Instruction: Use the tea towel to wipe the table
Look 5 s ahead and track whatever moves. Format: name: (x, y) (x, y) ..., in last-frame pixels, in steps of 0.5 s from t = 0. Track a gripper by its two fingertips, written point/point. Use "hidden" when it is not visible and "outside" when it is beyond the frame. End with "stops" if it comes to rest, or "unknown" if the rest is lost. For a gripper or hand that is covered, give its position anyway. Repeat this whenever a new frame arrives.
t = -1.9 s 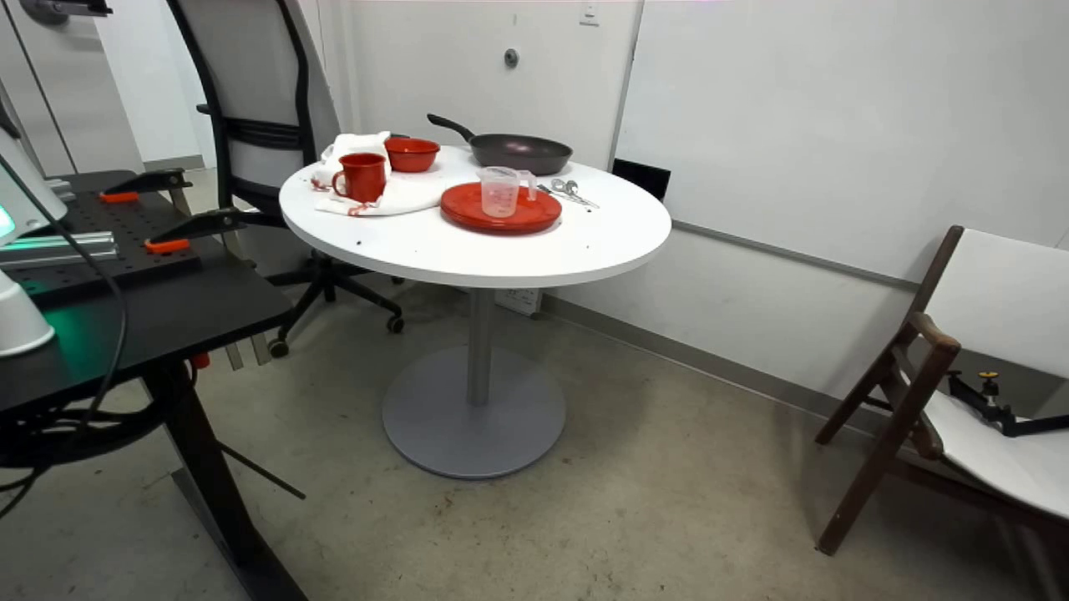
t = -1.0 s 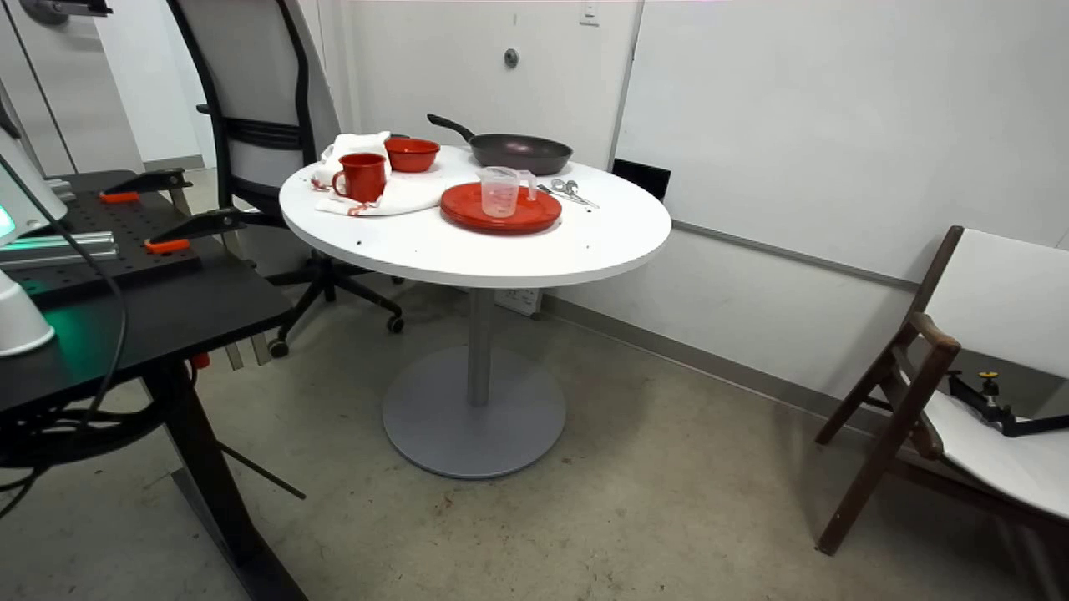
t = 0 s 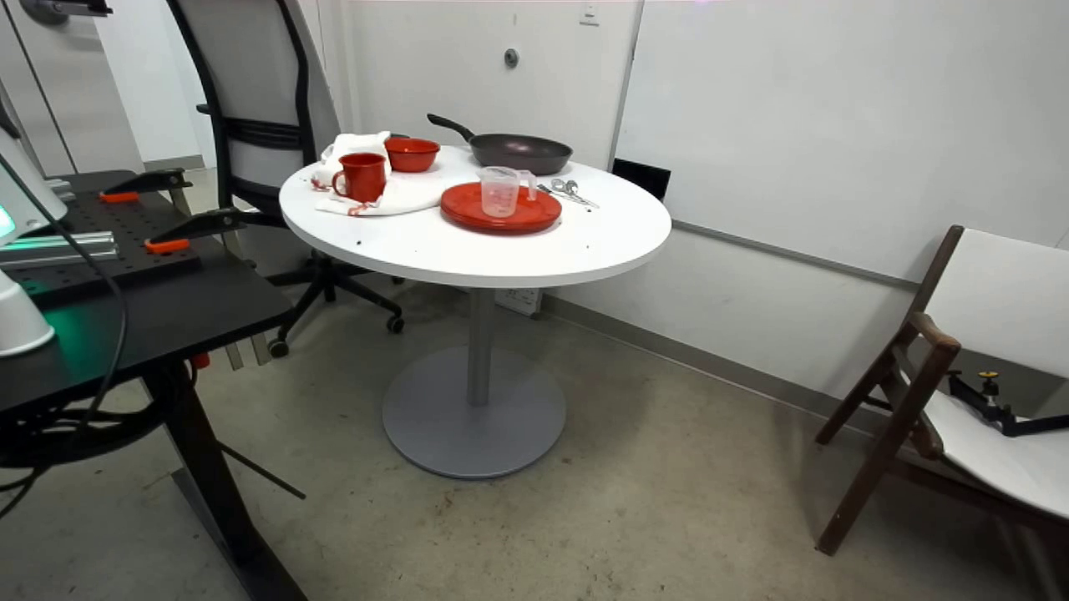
gripper: outside outside outside outside (355, 26)/(301, 20) (359, 41)/(306, 36) (369, 47)/(316, 40) (341, 42)/(289, 32) (338, 71)/(286, 64) (348, 85)/(299, 81) (344, 86)/(297, 82)

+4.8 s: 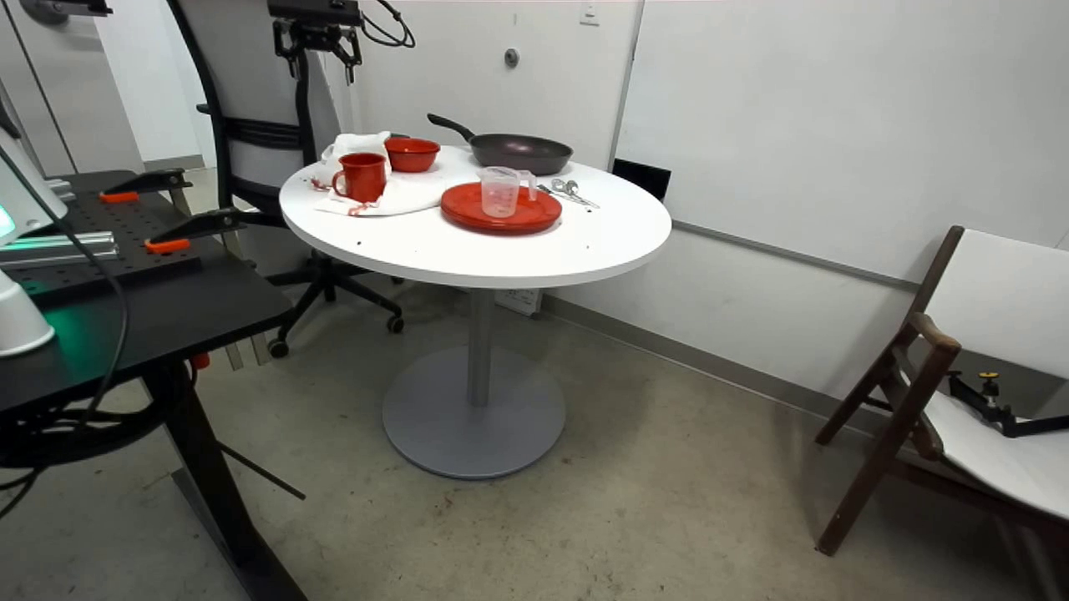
gripper: (346, 85)/(298, 81) (343, 91)/(297, 88) (351, 106)/(306, 107) (356, 108)/(311, 109) (369, 105)/(324, 106) (368, 106)/(324, 107) (366, 113)/(322, 115) (358, 132)/(316, 135) (349, 153)/(310, 154) (357, 159)/(319, 160) (368, 162)/(331, 163)

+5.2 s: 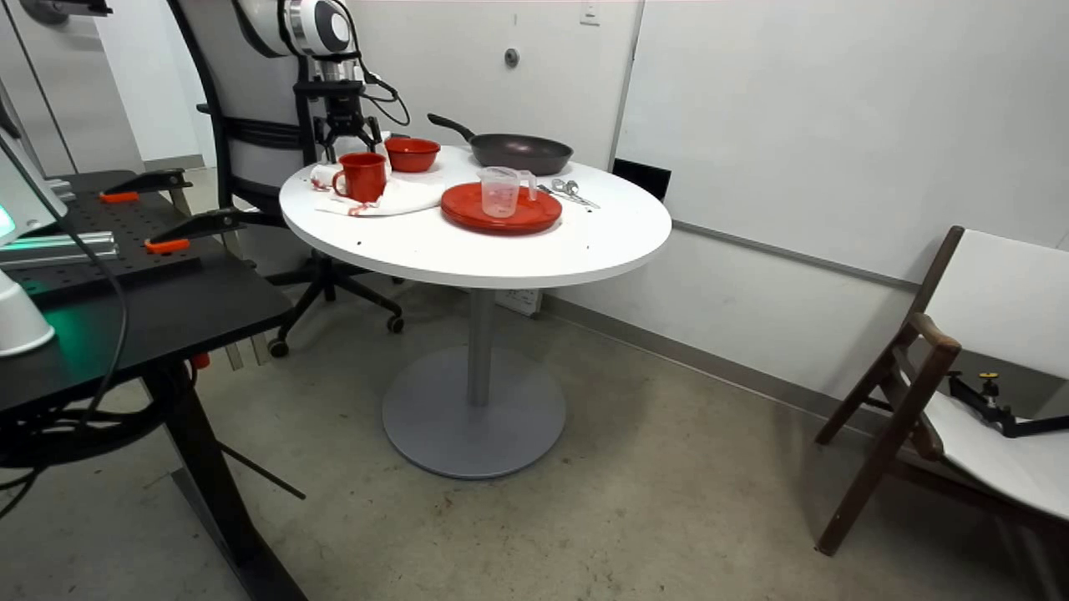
gripper: (370, 165)/(335, 165) (373, 172)/(338, 171) (366, 178)/(349, 176) (355, 185)/(355, 185) (354, 186)/(354, 186) (354, 189)/(352, 188) (362, 188)/(340, 184) (365, 181)/(328, 175) (364, 177)/(326, 170) (358, 171)/(325, 166) (343, 176)/(333, 175)

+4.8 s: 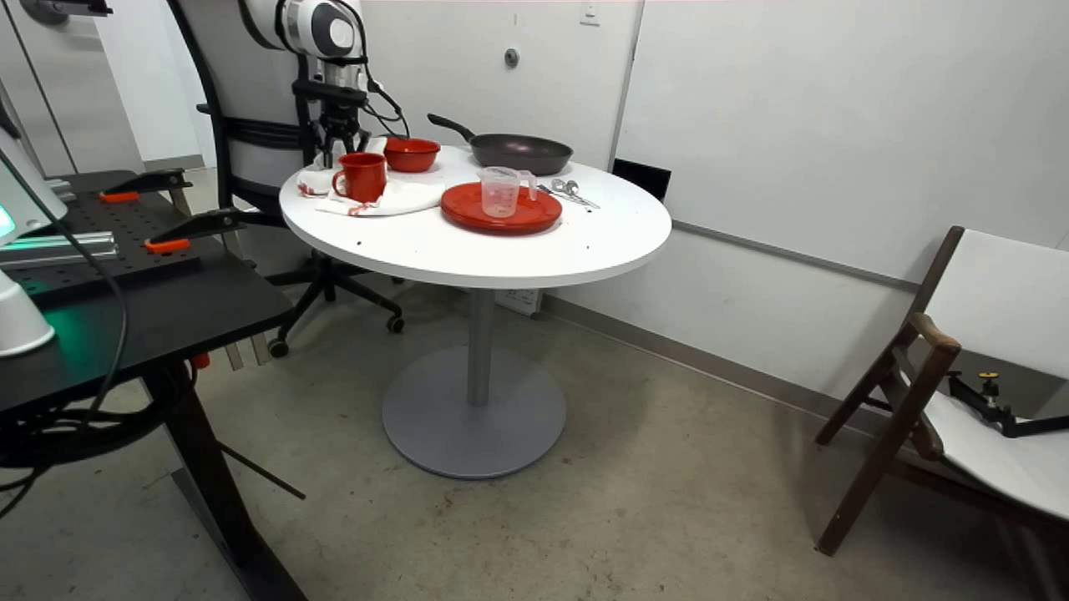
white tea towel with red stripes: (342, 165) (340, 165) (337, 165) (330, 165) (328, 165) (336, 164) (347, 164) (360, 165) (372, 165) (383, 165) (392, 165)
gripper: (349, 175)/(329, 172) (339, 176)/(337, 176) (338, 176)/(336, 176) (327, 173)/(325, 173) (324, 172)/(322, 172) (336, 171)/(334, 171) (358, 172)/(357, 172) (372, 175)/(370, 175) (384, 177)/(383, 177) (398, 178)/(396, 178) (406, 177)/(405, 177)

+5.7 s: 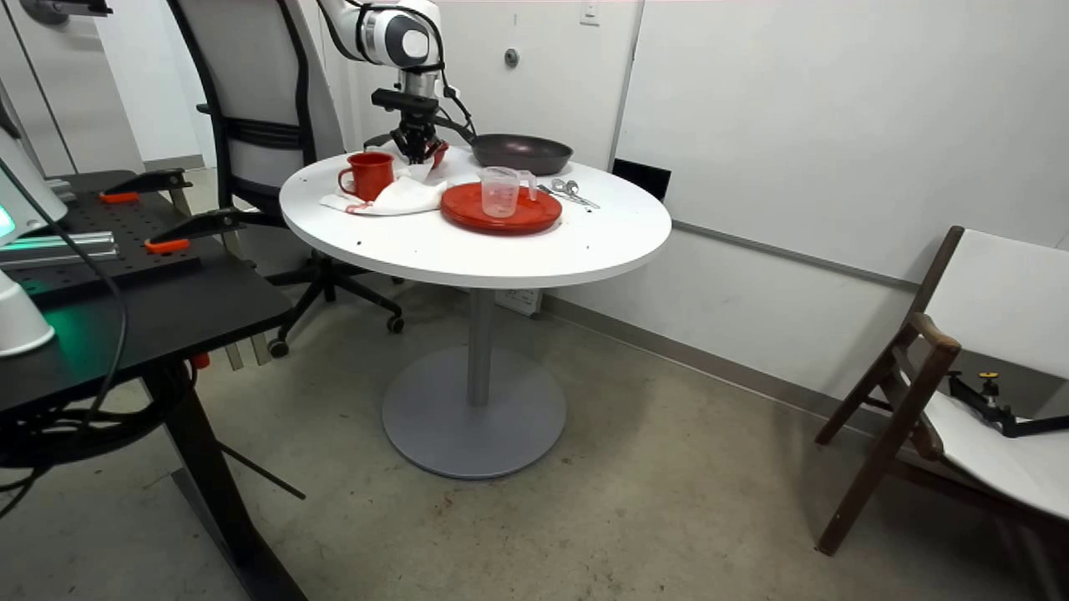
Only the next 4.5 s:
white tea towel with red stripes: (404, 165) (414, 166) (424, 167) (432, 168) (437, 169) (438, 169) (441, 169) (449, 169) stops
gripper: (417, 178)/(416, 178) (430, 179)/(428, 178) (437, 181)/(436, 180) (446, 182)/(444, 181) (451, 183)/(449, 183) (447, 184)/(446, 184) (451, 183)/(449, 183) (463, 183)/(462, 183) (474, 186)/(473, 186) (455, 184)/(453, 184)

